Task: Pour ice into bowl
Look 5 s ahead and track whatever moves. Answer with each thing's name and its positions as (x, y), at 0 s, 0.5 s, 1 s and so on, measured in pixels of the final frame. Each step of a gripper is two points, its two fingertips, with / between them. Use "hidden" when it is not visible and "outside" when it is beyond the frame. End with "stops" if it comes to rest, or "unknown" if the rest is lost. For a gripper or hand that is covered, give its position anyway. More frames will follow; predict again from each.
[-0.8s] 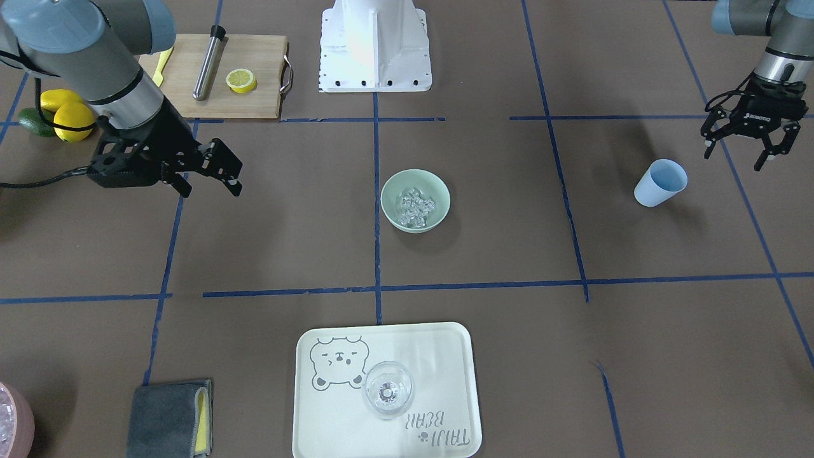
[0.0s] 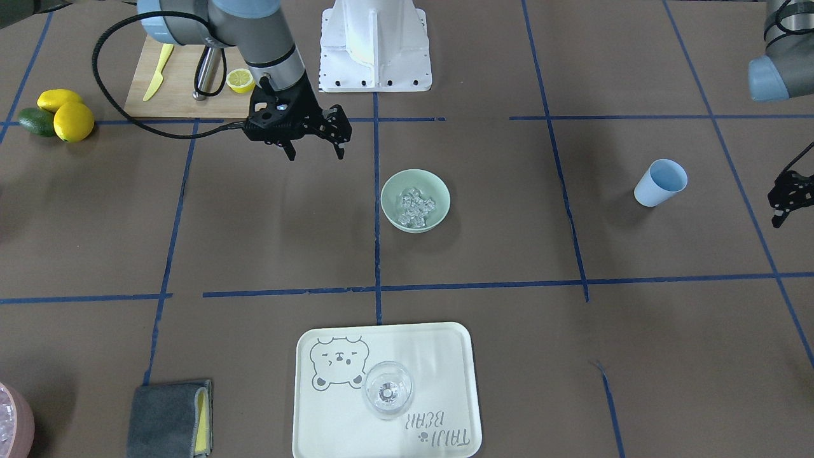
green bowl of ice: (415, 201) (415, 201) (415, 201) (415, 201) (415, 199) (416, 192) (326, 199) (218, 204) (129, 207) (119, 202) (110, 198)
robot's left gripper: outside/(778, 225) outside/(766, 202) (810, 203)/(763, 190) stops
robot's right gripper: (339, 159)/(294, 160) (383, 176)/(339, 176) (402, 195)/(360, 195) (403, 202)/(368, 201) (393, 202)/(379, 202) (386, 197)/(384, 197) (302, 199)/(300, 199) (179, 210)/(177, 210) (95, 206)/(93, 206) (80, 201)/(78, 201) (78, 199)/(76, 198)

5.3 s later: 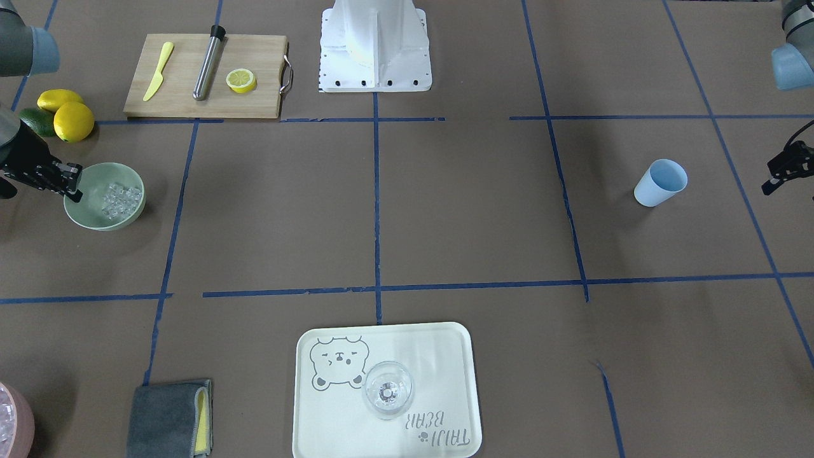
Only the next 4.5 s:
robot's left gripper: outside/(767, 192) outside/(767, 191) outside/(767, 191) outside/(768, 192) outside/(799, 192) outside outside outside outside outside
robot's right gripper: (78, 199)/(76, 199) (78, 201)/(76, 201) (85, 200)/(65, 199) (55, 198)/(12, 196) outside outside outside outside outside outside

